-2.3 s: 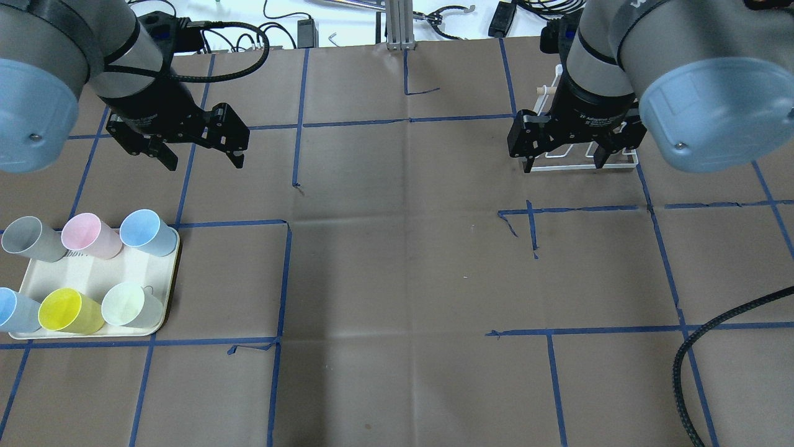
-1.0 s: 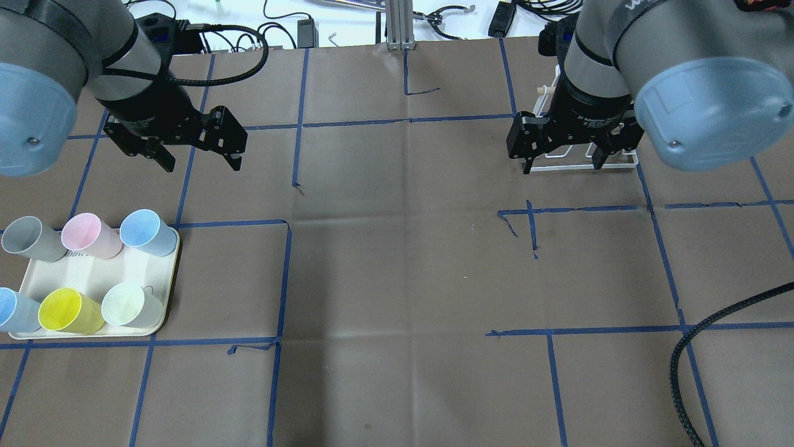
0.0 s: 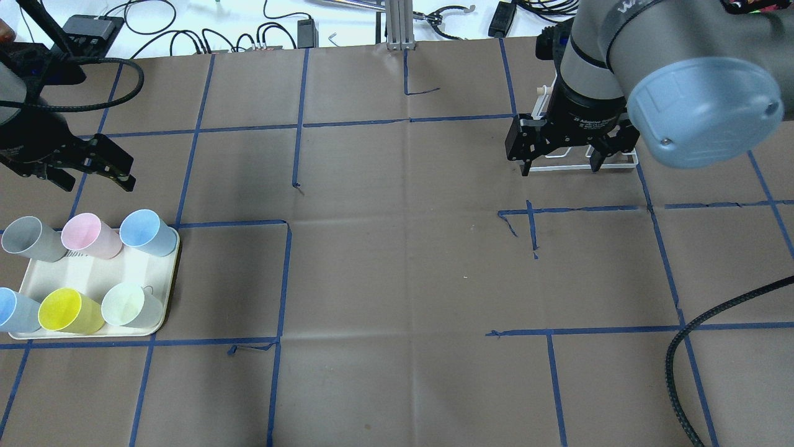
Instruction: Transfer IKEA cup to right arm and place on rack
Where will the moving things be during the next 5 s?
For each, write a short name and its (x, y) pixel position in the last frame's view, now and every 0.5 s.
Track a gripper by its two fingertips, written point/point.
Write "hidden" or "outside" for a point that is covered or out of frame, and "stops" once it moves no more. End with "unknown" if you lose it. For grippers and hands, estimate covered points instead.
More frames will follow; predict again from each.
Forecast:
light blue cup: (149, 232) (149, 232) (149, 232) (149, 232) (148, 232) (140, 232) (109, 212) (90, 183) (119, 133) (191, 116) (263, 100)
robot's left gripper: (76, 186)/(133, 186) (78, 204)/(131, 204) (113, 225)/(160, 224) (134, 232)/(178, 231) (139, 233)/(177, 232) (151, 229)/(157, 229) (131, 214)/(133, 214) (93, 178)/(94, 178) (128, 119)/(129, 119) (192, 61)/(193, 61) (270, 76)/(271, 77)
robot's right gripper: (526, 171)/(589, 168) (525, 171)/(587, 167) (523, 171)/(585, 168) (508, 163)/(567, 164) (476, 152)/(528, 169) (456, 148)/(499, 180) (448, 153)/(485, 188) (448, 156)/(480, 193) (445, 153)/(473, 192) stops

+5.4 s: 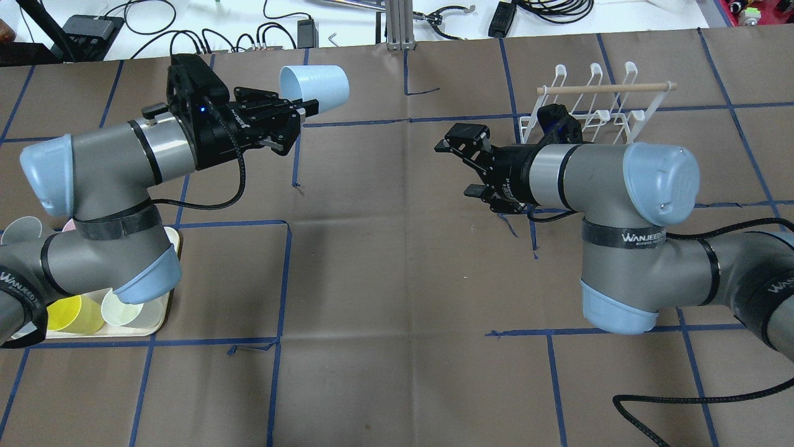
light blue cup: (315, 88) (347, 96) (361, 99) (378, 106) stops
robot's left gripper: (317, 103)/(317, 104) (347, 113)/(348, 113) (368, 118)/(368, 118) (380, 123)/(380, 123) (380, 123)/(381, 123) (380, 123)/(381, 123) (380, 122)/(381, 123) (380, 122)/(381, 123) (380, 122)/(381, 123) (379, 120)/(381, 122) (364, 110)/(386, 130)
robot's right gripper: (440, 147)/(466, 188) (444, 125)/(462, 172) (446, 108)/(461, 155) (443, 108)/(454, 158) (418, 87)/(429, 139) (397, 79)/(409, 130) (387, 75)/(400, 125) (378, 77)/(391, 128) (373, 79)/(385, 123) stops

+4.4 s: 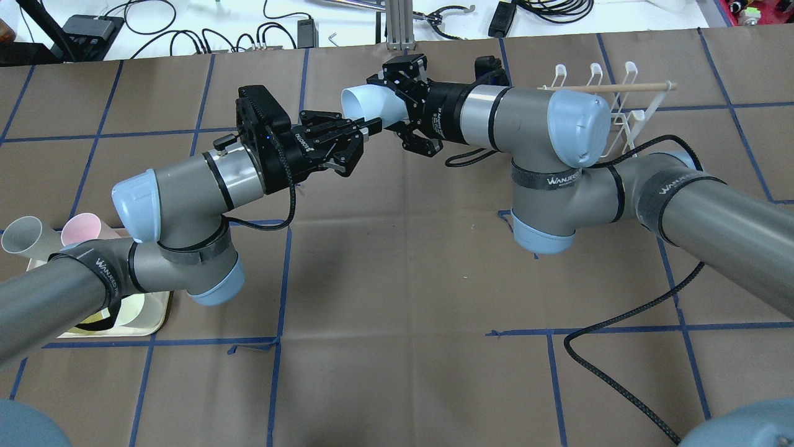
light blue cup: (375, 106) (375, 105) (377, 100) (410, 83) (460, 61) (511, 44) (551, 34) (563, 43) (564, 56) (558, 71) (553, 83)
robot's left gripper: (380, 121)/(381, 122) (369, 113)/(385, 127) (341, 100)/(374, 129) (273, 83)/(308, 104) (232, 74)/(272, 80) (223, 63)/(268, 62) (199, 109)/(251, 102) (163, 144)/(223, 137) (131, 173)/(193, 167) (54, 240)/(113, 235) (65, 278)/(118, 274)
robot's right gripper: (371, 82)/(382, 121) (372, 81)/(382, 120) (374, 75)/(384, 114) (397, 62)/(407, 100) (452, 32)/(470, 59) (516, 22)/(549, 25) (541, 22)/(575, 14) (549, 36)/(583, 27) (548, 46)/(580, 39) (543, 48)/(584, 39) (541, 29)/(586, 17)

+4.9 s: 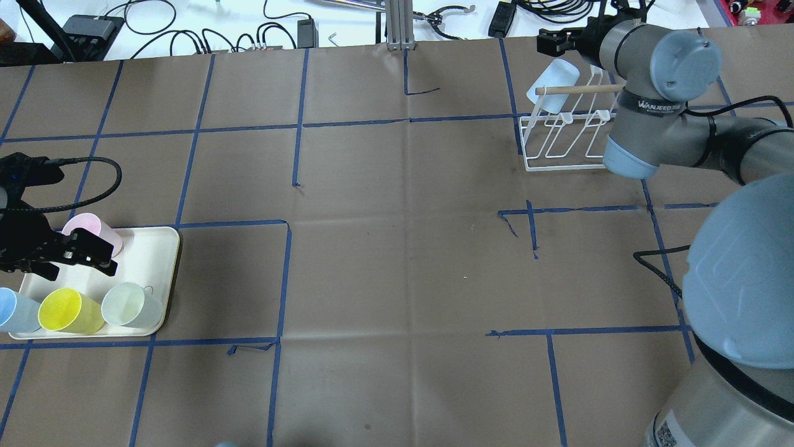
pale white cup: (131, 305) (131, 305) (131, 305) (128, 306) (113, 308) (96, 256) (76, 174) (115, 97) (169, 48) (231, 35) (307, 53)
robot's left gripper: (60, 275)/(114, 271) (100, 298)/(149, 295) (120, 309)/(166, 305) (115, 315)/(156, 313) (133, 311)/(135, 311) (117, 261)/(119, 261) (91, 173)/(93, 173) (129, 97)/(130, 97) (179, 40)/(180, 40) (241, 51)/(242, 52) (316, 72)/(316, 73)
robot's right gripper: (542, 33)/(586, 22) (521, 14)/(566, 6) (471, 3)/(512, 19) (434, 23)/(462, 60) (429, 50)/(446, 95) (431, 54)/(444, 100) (427, 56)/(441, 102) (425, 58)/(439, 105) (429, 57)/(442, 105) (430, 65)/(443, 111) (429, 68)/(443, 115)

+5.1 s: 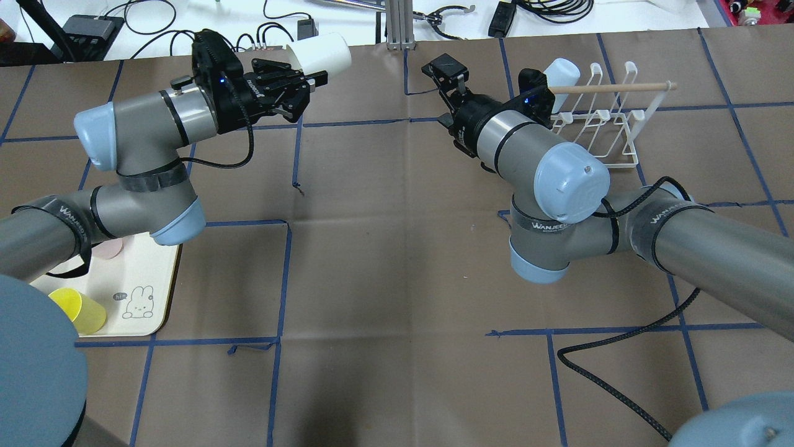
pale white cup: (319, 56) (352, 64) (366, 70) (366, 71) (366, 71) (366, 71) (366, 71) (366, 73) (366, 73) (369, 72) (376, 69)
robot's left gripper: (326, 75)/(327, 76) (370, 85)/(371, 86) (374, 87)/(375, 88) (374, 89)/(375, 90) (374, 89)/(375, 90) (374, 90)/(376, 91) (375, 89)/(376, 90) (375, 89)/(376, 90) (370, 81)/(377, 88) (342, 67)/(374, 96) (273, 52)/(308, 78)
robot's right gripper: (428, 69)/(441, 115) (407, 78)/(421, 124) (406, 74)/(414, 123) (394, 50)/(402, 100) (379, 48)/(389, 97) (373, 43)/(383, 91) (367, 41)/(377, 89) (366, 48)/(373, 82) stops

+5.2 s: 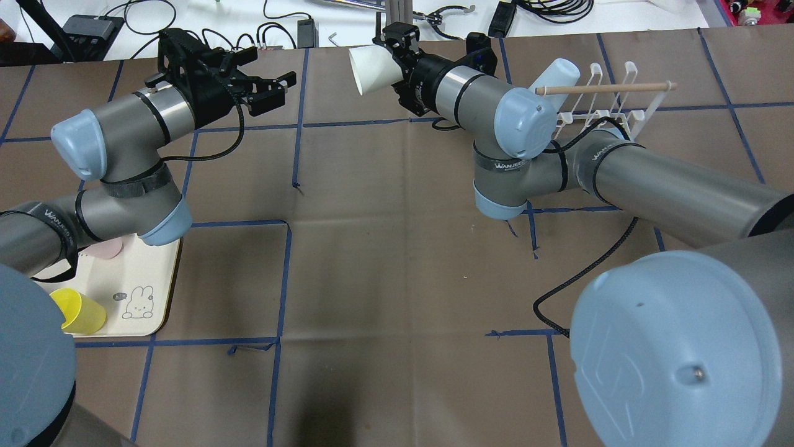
pale white cup: (378, 68) (447, 44) (505, 28) (561, 24) (607, 22) (631, 38) (637, 54) (627, 72) (620, 84) stops
robot's left gripper: (257, 52)/(293, 74) (210, 36)/(252, 46) (190, 44)/(237, 48) (172, 98)/(227, 91) (198, 128)/(258, 120) (181, 130)/(241, 122) stops
robot's right gripper: (380, 39)/(387, 73) (445, 7)/(460, 34) outside/(527, 8) outside (592, 1)/outside (617, 21)/(648, 16) (620, 40)/(650, 36) (614, 46)/(657, 41) (617, 34)/(662, 29) (604, 41)/(653, 38) (586, 87)/(647, 82)

